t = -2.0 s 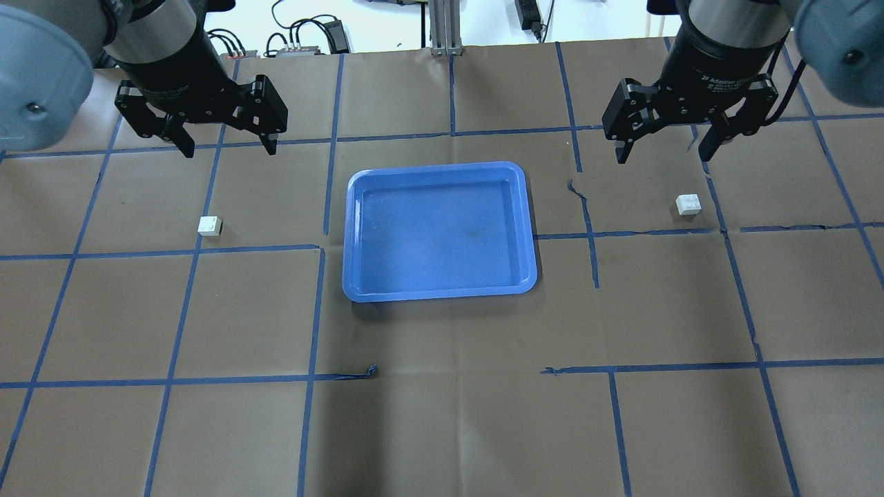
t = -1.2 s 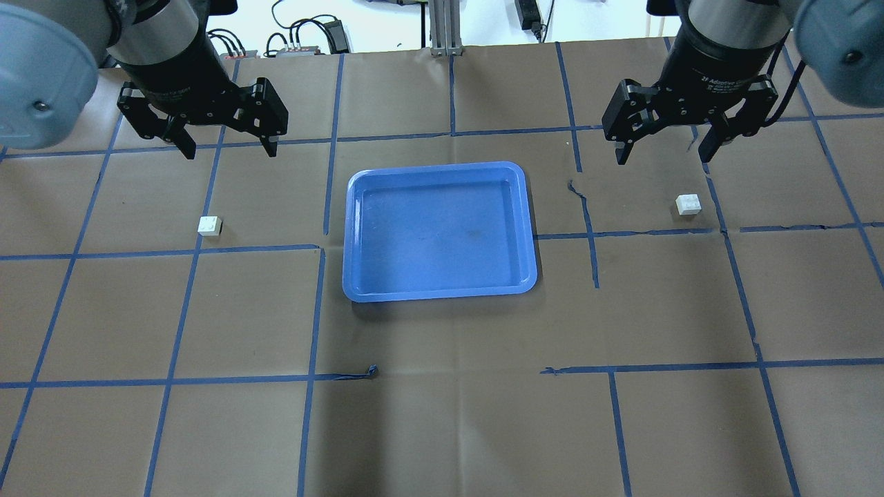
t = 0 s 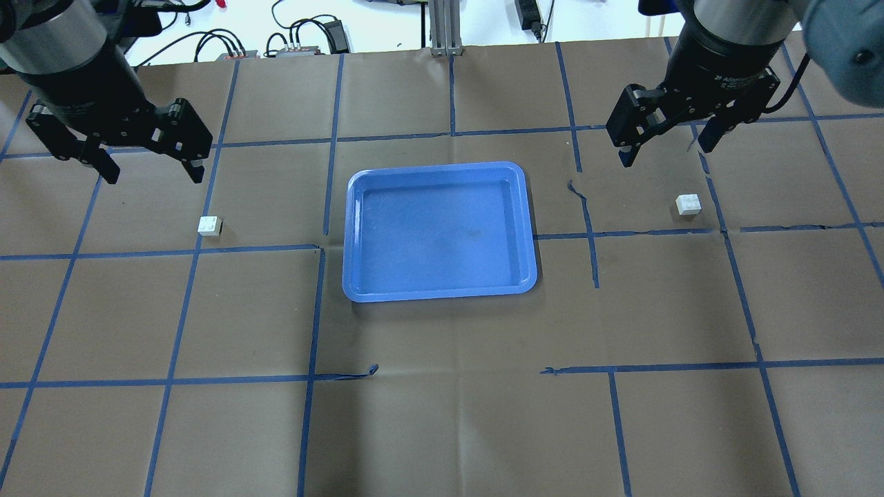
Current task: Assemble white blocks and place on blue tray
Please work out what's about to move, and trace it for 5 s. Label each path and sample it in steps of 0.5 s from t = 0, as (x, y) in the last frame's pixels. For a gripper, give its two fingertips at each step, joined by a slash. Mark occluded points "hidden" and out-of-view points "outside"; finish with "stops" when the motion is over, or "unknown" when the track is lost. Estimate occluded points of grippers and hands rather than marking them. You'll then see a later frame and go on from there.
robot's left gripper: (119, 179)/(197, 178) (37, 193)/(109, 209) outside/(47, 224) outside/(18, 207) outside/(41, 190) (35, 175)/(86, 186) (89, 172)/(137, 181) (127, 192)/(173, 200) (151, 202)/(196, 206) (170, 207)/(212, 210) (183, 216)/(222, 219)
robot's right gripper: (626, 161)/(698, 148) (634, 162)/(684, 123) (677, 155)/(696, 103) (761, 149)/(755, 96) (800, 159)/(780, 110) (787, 181)/(765, 136) (745, 196)/(727, 154) (710, 216)/(697, 175) (705, 219)/(693, 178) stops

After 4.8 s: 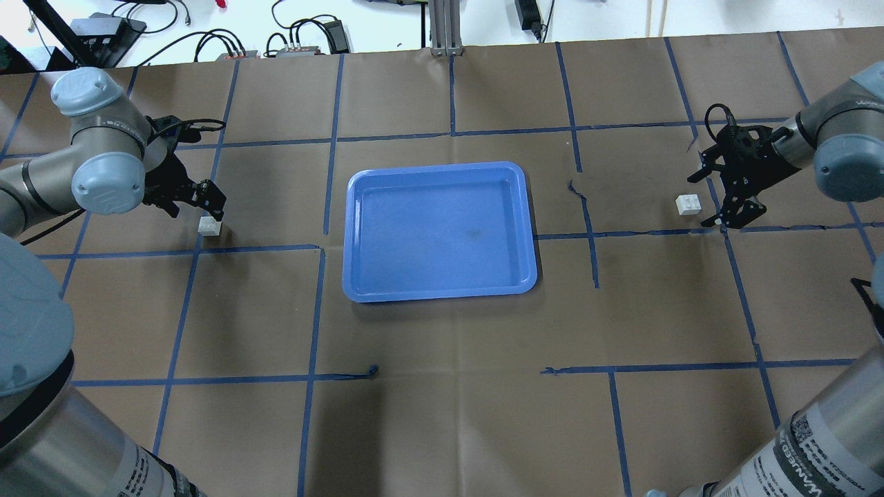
white block: (210, 226) (210, 226) (204, 225) (230, 208) (268, 193) hidden hidden hidden hidden hidden hidden
white block: (688, 204) (688, 204) (688, 204) (689, 208) (689, 208) (695, 192) (694, 175) (678, 169) (660, 172) (653, 175) (652, 175)
robot's left gripper: (179, 213)/(219, 216) (190, 220)/(223, 222) (200, 221)/(217, 222) (212, 203)/(228, 206) (270, 188)/(283, 198) (314, 211)/(322, 226) (357, 224)/(359, 241) (405, 234)/(404, 252) (424, 222)/(423, 239) (435, 229)/(434, 246) (438, 231)/(436, 252)
robot's right gripper: (703, 223)/(691, 183) (702, 224)/(690, 184) (697, 230)/(686, 194) (692, 225)/(685, 202) (692, 219)/(687, 202) (697, 204)/(693, 188) (699, 185)/(695, 168) (679, 178)/(675, 160) (659, 185)/(655, 167) stops

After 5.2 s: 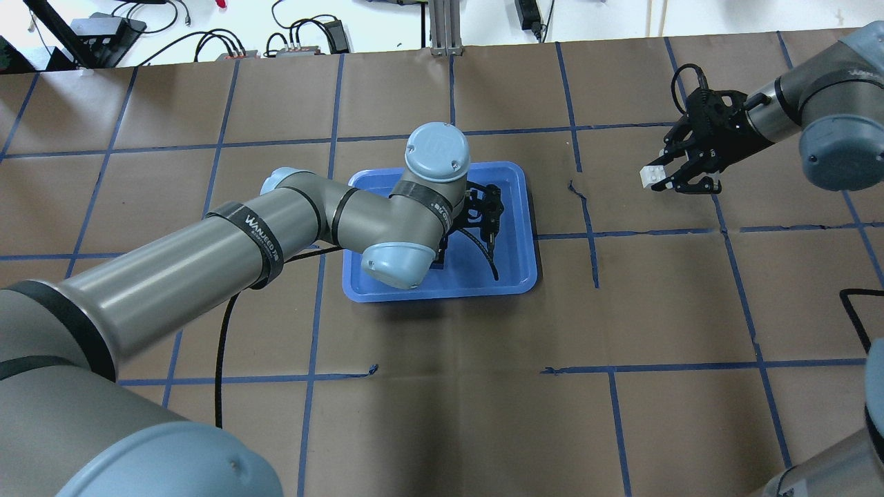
white block: (652, 175) (642, 186) (596, 191) (550, 196) (504, 211) (477, 231) (468, 236) (465, 237) (459, 241) stops
robot's left gripper: (438, 225)/(436, 256) (440, 202)/(438, 248) (418, 161)/(419, 213) (378, 152)/(380, 209) (343, 144)/(347, 203) (267, 121)/(279, 179) (218, 111)/(258, 158) (204, 119)/(266, 140) (192, 125)/(261, 134) (172, 140)/(246, 142) (174, 142)/(247, 144)
robot's right gripper: (654, 188)/(650, 170) (643, 198)/(639, 180) (607, 209)/(604, 191) (550, 209)/(548, 191) (504, 223)/(504, 205) (477, 241)/(478, 223) (467, 247)/(469, 229) (465, 249)/(465, 231) (462, 253)/(462, 235) stops

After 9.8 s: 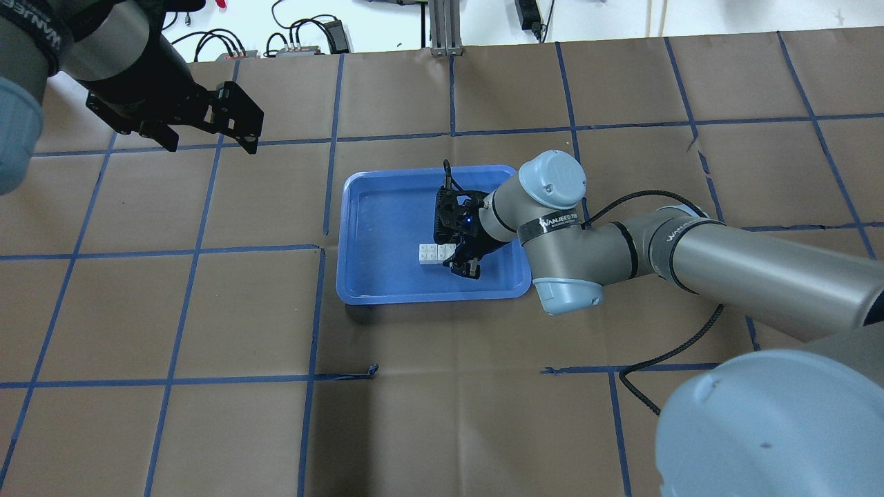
robot's right gripper: (448, 264)/(448, 246) (447, 265)/(448, 247) (446, 270)/(449, 242) (447, 275)/(451, 236) (446, 275)/(453, 232) (454, 275)/(464, 231) (495, 256)/(518, 216) (544, 224)/(586, 198) (588, 191)/(652, 183) (619, 155)/(694, 157) (615, 154)/(691, 160)

